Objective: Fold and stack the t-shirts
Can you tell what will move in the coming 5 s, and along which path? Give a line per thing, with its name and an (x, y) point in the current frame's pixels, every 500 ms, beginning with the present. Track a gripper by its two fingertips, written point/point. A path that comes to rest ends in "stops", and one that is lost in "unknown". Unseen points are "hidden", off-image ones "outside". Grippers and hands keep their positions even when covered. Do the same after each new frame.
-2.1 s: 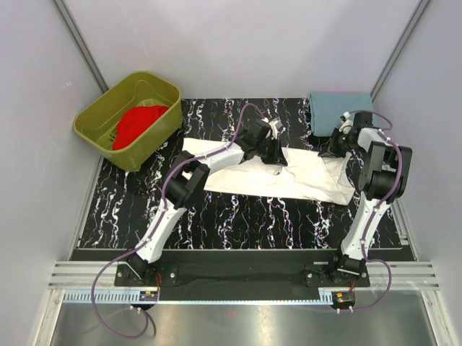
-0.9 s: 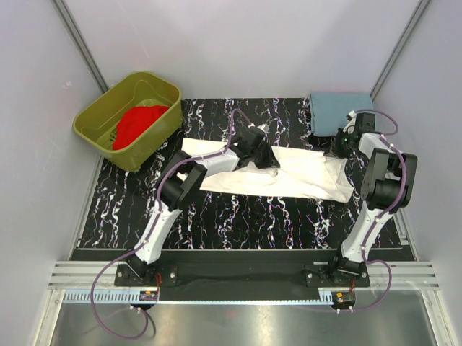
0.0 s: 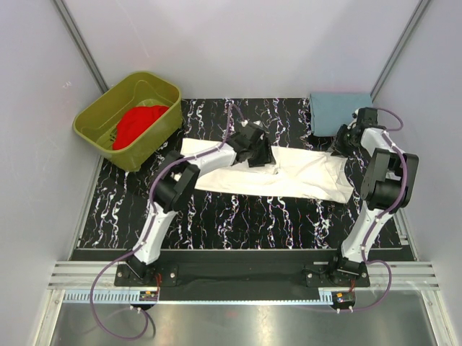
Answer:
white t-shirt: (269, 171) (266, 170) (267, 173) (268, 177) (269, 177) (265, 180) (246, 194) (240, 193) (235, 190) (236, 179) (236, 174)
robot's left gripper: (264, 164)/(274, 162) (229, 179)/(241, 177) (218, 188)/(231, 185) (220, 202)/(234, 198) (238, 168)/(252, 169) (203, 192)/(217, 188) (181, 217)/(194, 209) (188, 205)/(200, 197) (172, 206)/(184, 196) (205, 206)/(220, 202) (209, 218)/(224, 217)
robot's right gripper: (327, 151)/(332, 154) (324, 169)/(329, 175) (332, 179)/(337, 184) (339, 175)/(345, 180) (316, 157)/(323, 161) (315, 161)/(322, 166) (315, 169)/(322, 176) (299, 168)/(305, 175) (283, 146)/(289, 152) (265, 122)/(275, 128) (289, 116)/(301, 126)

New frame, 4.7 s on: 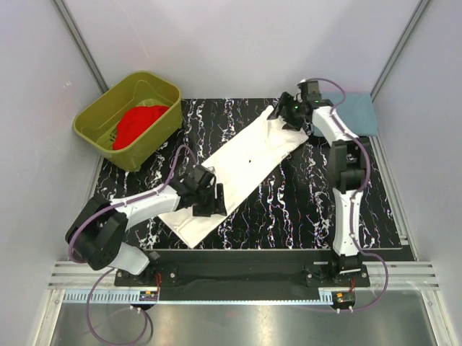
robot's left gripper: (211, 215)/(226, 213) (208, 219)/(223, 216) (207, 220)/(222, 217) (207, 221)/(222, 216) (215, 223)/(231, 218) (217, 242)/(233, 240) (187, 196)/(204, 191) (175, 205)/(192, 199) (180, 210)/(197, 206) (178, 203)/(195, 198) (179, 201)/(195, 195)
robot's right gripper: (269, 119)/(283, 128) (290, 131)/(301, 140) (292, 139)/(301, 146) (301, 137)/(301, 137) (295, 117)/(299, 119) (297, 114)/(310, 125) (244, 184)/(248, 185) (220, 226)/(227, 225) (247, 239)/(253, 238) (238, 229)/(247, 235) (226, 236)/(234, 241)

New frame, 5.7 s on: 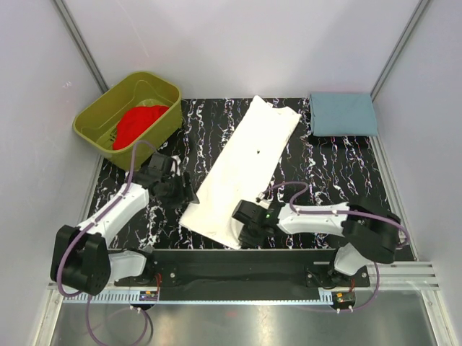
white t-shirt: (243, 174) (254, 185) (258, 188) (259, 188) (260, 188) (261, 185) (261, 171) (262, 164) (262, 157) stops
robot's left gripper: (183, 206)/(199, 202) (202, 240)/(218, 239) (213, 247)/(228, 247) (211, 257)/(225, 258) (221, 258)/(221, 258) (229, 247)/(229, 247) (234, 199)/(234, 199) (236, 160)/(236, 160) (239, 160)/(239, 160) (227, 148)/(236, 143) (245, 166)/(245, 166)
robot's right gripper: (241, 244)/(241, 244) (277, 257)/(277, 257) (285, 260)/(285, 260) (285, 260)/(285, 260) (288, 261)/(288, 261) (285, 252)/(285, 252) (289, 209)/(289, 209) (293, 173)/(293, 173) (292, 161)/(292, 161) (291, 148)/(298, 149) (290, 172)/(290, 172)

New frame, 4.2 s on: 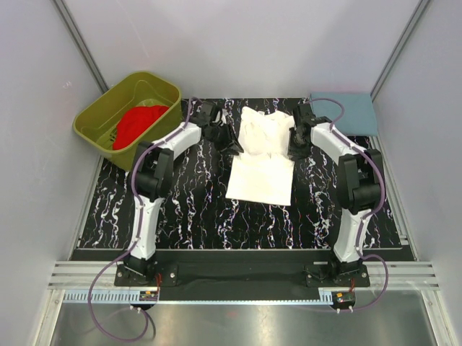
white t-shirt: (262, 157) (262, 157) (262, 157) (262, 157) (262, 157) (262, 157) (262, 157) (262, 157) (262, 157) (262, 159) (254, 169)
robot's left gripper: (238, 153)/(243, 151) (231, 154)/(234, 152) (245, 171)/(245, 171) (246, 156)/(246, 156) (238, 147)/(239, 146) (223, 159)/(233, 158) (224, 172)/(233, 170) (227, 180)/(227, 180) (221, 183)/(231, 181) (231, 196)/(231, 196) (223, 210)/(223, 210)
robot's right gripper: (291, 158)/(296, 158) (294, 161)/(294, 161) (287, 170)/(287, 170) (285, 160)/(285, 160) (286, 160)/(286, 160) (284, 154)/(290, 155) (281, 179)/(296, 184) (281, 202)/(295, 208) (281, 202)/(292, 207) (286, 206)/(286, 206) (281, 218)/(281, 218)

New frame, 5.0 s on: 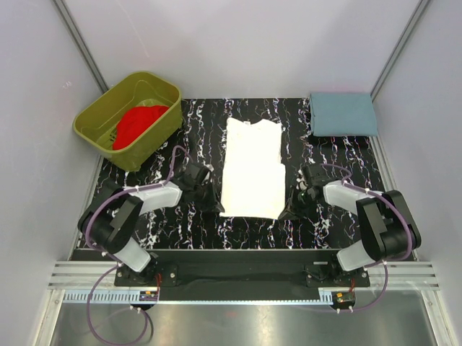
white t-shirt: (253, 170) (253, 173) (254, 174) (254, 174) (252, 179) (252, 173) (251, 162) (251, 152) (251, 144) (243, 132) (242, 134)
robot's left gripper: (223, 210)/(223, 210) (217, 216)/(225, 213) (219, 217)/(222, 216) (222, 218)/(222, 218) (220, 225)/(220, 225) (221, 211)/(221, 211) (216, 177)/(216, 177) (219, 130)/(219, 130) (227, 118)/(227, 118) (217, 108)/(218, 107) (210, 110)/(220, 104)
robot's right gripper: (280, 219)/(280, 219) (277, 219)/(283, 222) (283, 223)/(283, 223) (285, 223)/(285, 223) (289, 222)/(289, 222) (291, 212)/(291, 212) (288, 178)/(288, 178) (287, 132)/(287, 132) (281, 123)/(281, 123) (268, 111)/(277, 116) (269, 128)/(280, 133)

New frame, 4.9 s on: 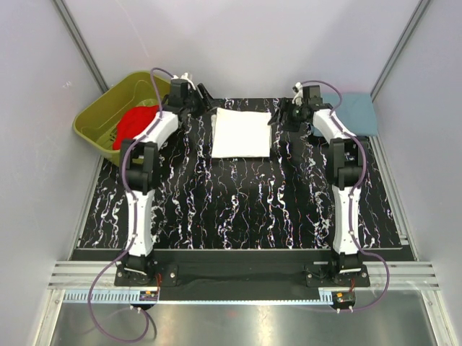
white t-shirt: (242, 134) (242, 134) (242, 134) (255, 152) (264, 170) (267, 177) (268, 179) (261, 183) stops
robot's left gripper: (209, 110)/(219, 105) (215, 136)/(225, 133) (212, 159)/(220, 157) (218, 180)/(218, 180) (218, 190)/(231, 189) (223, 186)/(235, 186) (233, 190)/(233, 190) (218, 204)/(229, 202) (220, 142)/(233, 143) (233, 152)/(243, 153) (238, 154)/(244, 155)
robot's right gripper: (269, 125)/(280, 129) (266, 147)/(275, 151) (267, 155)/(267, 155) (275, 176)/(275, 176) (284, 204)/(284, 204) (285, 208)/(285, 208) (285, 209)/(285, 209) (283, 207)/(292, 212) (289, 169)/(299, 175) (291, 164)/(302, 172) (289, 163)/(295, 168)

